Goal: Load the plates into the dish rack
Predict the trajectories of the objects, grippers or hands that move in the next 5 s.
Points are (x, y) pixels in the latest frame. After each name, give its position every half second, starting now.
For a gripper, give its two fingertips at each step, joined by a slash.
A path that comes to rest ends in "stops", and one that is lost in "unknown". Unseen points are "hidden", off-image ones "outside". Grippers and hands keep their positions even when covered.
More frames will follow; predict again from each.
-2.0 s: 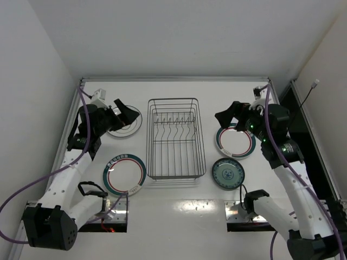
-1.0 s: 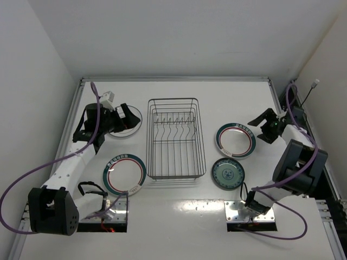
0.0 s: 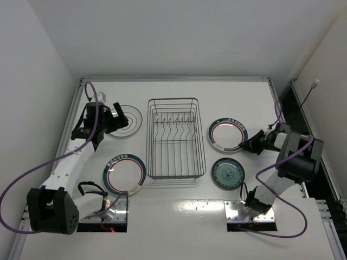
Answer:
white plate with green and red rim: (228, 135) (229, 119) (218, 103) (201, 107) (191, 118) (191, 122) stops
small blue-green patterned plate: (228, 173) (228, 173) (228, 173) (228, 173) (228, 173) (228, 173) (228, 173) (228, 173) (219, 167) (218, 160) (213, 156)
robot's right gripper: (240, 146)/(240, 146) (242, 128)/(242, 128) (230, 108)/(230, 108) (213, 110)/(213, 110) (200, 119)/(200, 119) (194, 118)/(212, 121) (234, 159)/(250, 168) (233, 169)/(245, 181) (231, 170)/(234, 173) (227, 167)/(231, 172) (225, 163)/(227, 164)

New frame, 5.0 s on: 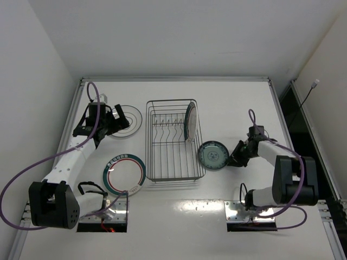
small blue-green patterned plate: (213, 155) (213, 154) (211, 152) (211, 147) (231, 139) (255, 155) (260, 152) (262, 152) (258, 154) (255, 154) (242, 146)
robot's right gripper: (225, 163)/(226, 163) (226, 161)/(226, 161) (224, 155)/(226, 157) (225, 153)/(225, 153) (237, 129)/(237, 129) (237, 135)/(238, 135) (247, 149)/(247, 149) (262, 148)/(262, 148) (255, 155)/(256, 155) (245, 152)/(248, 154) (232, 142)/(236, 144)

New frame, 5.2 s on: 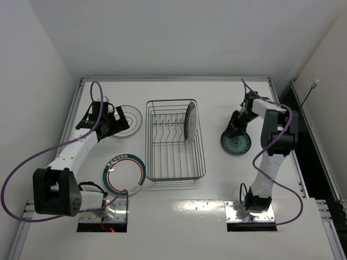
small blue-green patterned plate: (236, 142) (234, 140) (234, 140) (233, 140) (229, 138) (229, 134) (228, 130) (226, 124) (221, 100) (199, 91) (200, 92)
robot's right gripper: (225, 134)/(229, 136) (231, 123)/(241, 129) (247, 138)/(255, 145) (241, 146)/(244, 149) (239, 146)/(239, 147) (242, 138)/(242, 138) (239, 136)/(239, 136) (237, 129)/(237, 129) (235, 106)/(235, 106) (211, 94)/(211, 94) (217, 95)/(217, 95)

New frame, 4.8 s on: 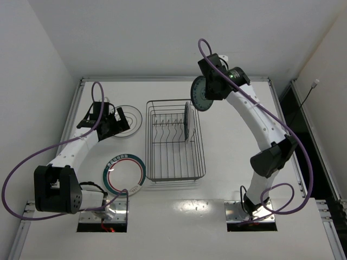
small blue-green patterned plate: (202, 94) (196, 87) (183, 108) (186, 110) (187, 116) (184, 128) stops
white plate with thin dark rim: (124, 121) (124, 121) (124, 121) (124, 121) (124, 121) (124, 121) (124, 121) (124, 121) (124, 121) (126, 116) (130, 108)
robot's left gripper: (112, 134)/(129, 127) (112, 134)/(129, 127) (111, 134)/(128, 127) (109, 135)/(125, 126) (107, 135)/(124, 126) (107, 135)/(123, 126) (107, 134)/(124, 126) (99, 146)/(111, 134) (104, 135)/(112, 125) (113, 123)/(113, 123) (112, 109)/(112, 109)
robot's right gripper: (214, 96)/(214, 96) (208, 91)/(208, 91) (191, 109)/(191, 109) (195, 110)/(195, 110) (194, 116)/(194, 116) (182, 131)/(184, 131) (178, 117)/(191, 115) (175, 129)/(187, 125) (180, 124)/(192, 121) (183, 125)/(196, 122) (167, 123)/(178, 122)

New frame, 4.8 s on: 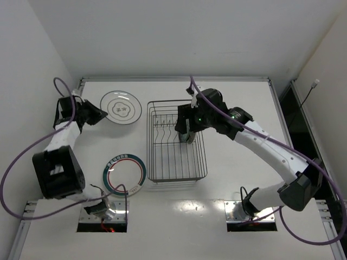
white plate with thin dark rim: (121, 107) (140, 108) (150, 109) (152, 109) (153, 111) (161, 112) (181, 110) (185, 117) (182, 123) stops
robot's left gripper: (107, 113)/(108, 113) (127, 114)/(127, 114) (133, 113)/(133, 113) (133, 112)/(133, 112) (133, 111)/(133, 111) (135, 114)/(137, 112) (108, 118)/(119, 111) (100, 128)/(112, 119) (101, 136)/(114, 127) (105, 160)/(117, 149) (130, 175)/(130, 175)
robot's right gripper: (176, 128)/(189, 125) (158, 116)/(168, 117) (157, 115)/(167, 116) (165, 109)/(174, 111) (167, 110)/(175, 112) (169, 111)/(169, 112) (197, 101)/(197, 101) (190, 112)/(190, 112) (181, 118)/(188, 117) (177, 105)/(194, 102) (177, 110)/(194, 106)

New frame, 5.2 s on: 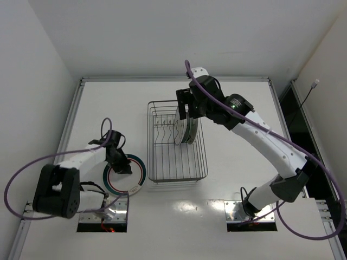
white plate with green and red rim: (125, 174) (131, 161) (132, 154) (133, 152) (135, 138) (125, 116) (143, 112) (155, 113) (176, 96) (177, 116) (177, 118)
robot's left gripper: (132, 172)/(132, 172) (136, 149)/(136, 149) (115, 140)/(124, 133) (118, 168)/(130, 157) (124, 149)/(124, 148) (111, 126)/(111, 126) (128, 122)/(128, 122) (143, 128)/(144, 125) (116, 125)/(127, 118) (108, 132)/(121, 124) (107, 132)/(120, 124)
robot's right gripper: (181, 110)/(197, 106) (185, 108)/(201, 105) (186, 109)/(202, 106) (183, 110)/(199, 106) (183, 111)/(199, 107) (175, 118)/(191, 113) (159, 123)/(170, 122) (162, 117)/(162, 117) (183, 98)/(184, 98) (184, 118)/(185, 117) (181, 118)/(183, 118)

